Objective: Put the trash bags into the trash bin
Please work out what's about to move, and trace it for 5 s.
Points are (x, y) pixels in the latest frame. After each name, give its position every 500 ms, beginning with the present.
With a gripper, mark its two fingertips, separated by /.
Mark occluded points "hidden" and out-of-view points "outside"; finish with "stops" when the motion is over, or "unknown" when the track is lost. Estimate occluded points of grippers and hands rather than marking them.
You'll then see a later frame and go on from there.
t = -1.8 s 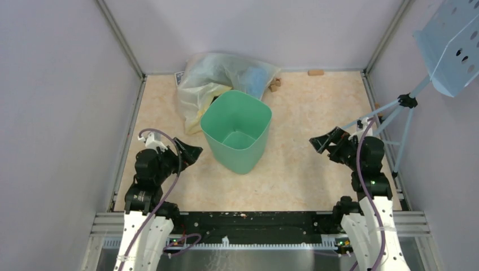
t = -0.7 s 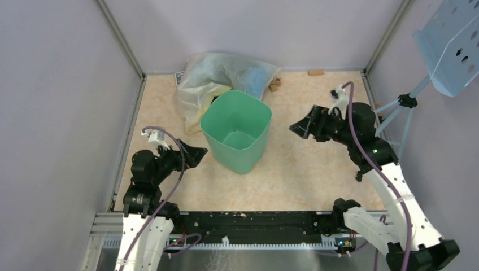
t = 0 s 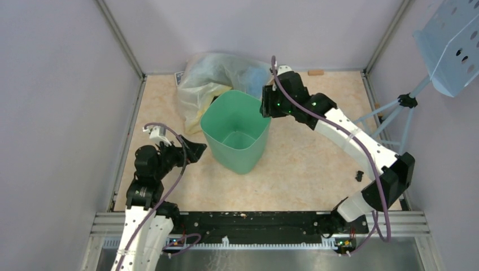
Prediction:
green trash bin: (236, 130) (257, 122) (294, 113) (310, 109) stops
robot's left gripper: (190, 148)/(205, 144) (188, 149)/(203, 142) (193, 144)/(206, 136) (189, 122)/(202, 112) (192, 113)/(204, 107) (195, 108)/(195, 108) (186, 101)/(186, 101) (183, 100)/(183, 100) (182, 99)/(182, 99) (180, 103)/(182, 102) (193, 120)/(200, 116)
robot's right gripper: (261, 111)/(270, 109) (290, 105)/(291, 105) (329, 95)/(338, 97) (303, 75)/(321, 73) (242, 92)/(254, 86) (230, 97)/(239, 93) (221, 108)/(232, 97) (211, 100)/(222, 86) (208, 109)/(216, 94) (215, 102)/(215, 102) (212, 92)/(212, 92)

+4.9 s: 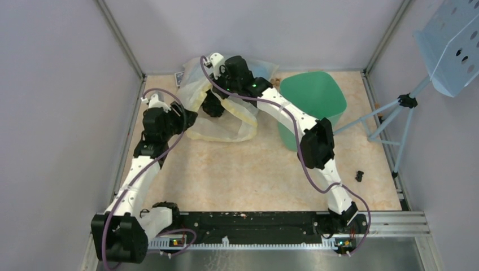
black trash bag: (213, 106) (213, 106) (213, 106) (213, 107) (215, 109) (221, 117) (232, 139) (243, 162) (249, 175) stops
robot's left gripper: (188, 118)/(196, 113) (216, 127)/(217, 126) (205, 118)/(215, 112) (205, 113)/(216, 108) (214, 109)/(214, 109) (218, 117)/(218, 117) (219, 126)/(219, 126) (240, 161)/(240, 161) (242, 173)/(248, 175) (242, 182)/(242, 182) (236, 181)/(243, 183)
robot's right gripper: (212, 91)/(212, 91) (211, 94)/(211, 94) (210, 93)/(210, 93) (210, 92)/(210, 92) (216, 89)/(216, 89) (217, 86)/(217, 86) (218, 101)/(227, 97) (234, 119)/(248, 112) (259, 170)/(270, 164) (254, 175)/(263, 170) (261, 172)/(261, 172)

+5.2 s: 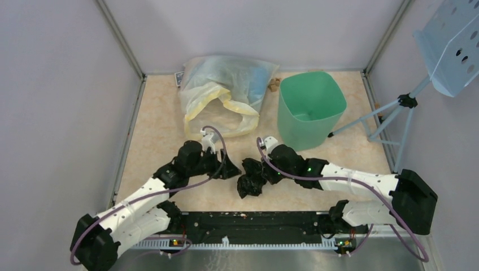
black trash bag: (251, 178) (248, 188) (248, 187) (237, 170) (238, 176) (236, 174) (241, 156) (242, 154) (243, 156) (241, 158) (240, 158)
robot's left gripper: (230, 170)/(241, 171) (232, 166)/(245, 165) (241, 174)/(243, 174) (223, 154)/(223, 154) (221, 166)/(221, 166) (215, 165)/(215, 165) (205, 147)/(205, 147) (226, 127)/(236, 125) (212, 142)/(230, 144) (215, 168)/(226, 168) (219, 162)/(225, 161)
robot's right gripper: (262, 174)/(262, 174) (257, 184)/(257, 184) (258, 183)/(258, 183) (283, 166)/(286, 166) (253, 178)/(266, 169) (254, 185)/(254, 185) (280, 164)/(281, 164) (264, 166)/(265, 166) (271, 160)/(271, 160) (266, 169)/(278, 164) (247, 170)/(254, 163)

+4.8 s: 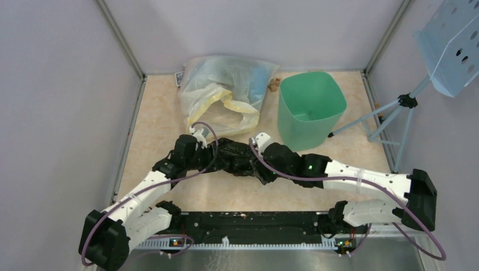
black trash bag: (239, 158) (241, 158) (243, 159) (245, 159) (248, 162) (251, 164) (251, 165) (250, 167) (252, 170) (257, 175) (256, 178)
robot's left gripper: (221, 166)/(227, 165) (216, 155)/(221, 153) (225, 152)/(229, 150) (220, 143)/(229, 140) (219, 143)/(227, 144) (227, 150)/(233, 155) (235, 150)/(242, 159) (240, 145)/(240, 145) (237, 166)/(237, 166) (241, 186)/(241, 186) (242, 194)/(242, 194)
robot's right gripper: (255, 173)/(262, 166) (239, 173)/(245, 164) (239, 170)/(240, 169) (239, 159)/(239, 158) (247, 142)/(247, 142) (248, 148)/(248, 148) (249, 145)/(249, 145) (250, 148)/(256, 145) (254, 148)/(265, 142) (238, 156)/(252, 149) (235, 144)/(249, 138)

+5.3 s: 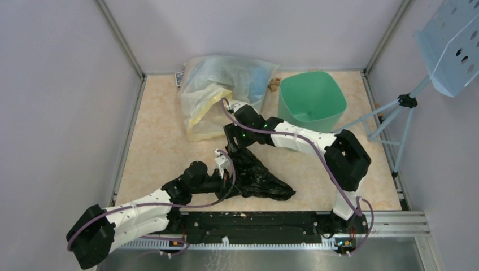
black trash bag: (256, 178) (254, 174) (262, 152) (268, 148) (266, 150) (257, 160) (233, 153) (227, 154) stops
robot's left gripper: (242, 192)/(242, 192) (241, 193)/(241, 193) (244, 186)/(244, 186) (246, 193)/(246, 193) (243, 168)/(243, 168) (222, 147)/(222, 147) (185, 131)/(185, 131) (175, 133)/(194, 125) (192, 170)/(206, 158) (204, 184)/(211, 172) (209, 172)/(209, 172)
robot's right gripper: (229, 148)/(241, 142) (240, 138)/(240, 138) (278, 106)/(278, 106) (280, 98)/(280, 98) (272, 98)/(275, 98) (256, 112)/(269, 107) (265, 143)/(275, 138) (266, 158)/(276, 154) (252, 160)/(261, 157) (263, 148)/(273, 147) (271, 146)/(283, 151)

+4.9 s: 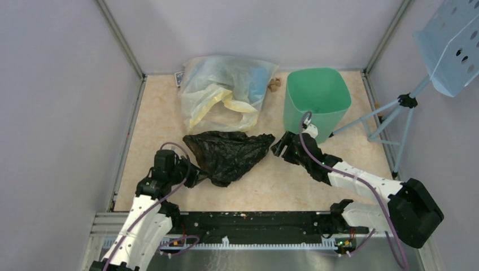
black trash bag: (226, 155) (226, 152) (231, 145) (232, 144) (233, 155) (235, 153) (237, 152) (239, 150) stops
robot's left gripper: (210, 173)/(210, 173) (208, 160)/(208, 160) (197, 137)/(197, 137) (192, 132)/(192, 132) (210, 124)/(210, 124) (215, 123)/(215, 123) (215, 125)/(215, 125) (213, 126)/(213, 126) (213, 122)/(214, 121) (205, 122)/(222, 115) (212, 164)/(225, 160)
robot's right gripper: (272, 147)/(284, 152) (262, 138)/(271, 145) (269, 135)/(269, 135) (281, 142)/(283, 143) (274, 148)/(284, 149) (261, 177)/(268, 170) (258, 168)/(261, 165) (281, 155)/(281, 155) (296, 152)/(298, 152) (275, 156)/(287, 157) (280, 153)/(291, 160)

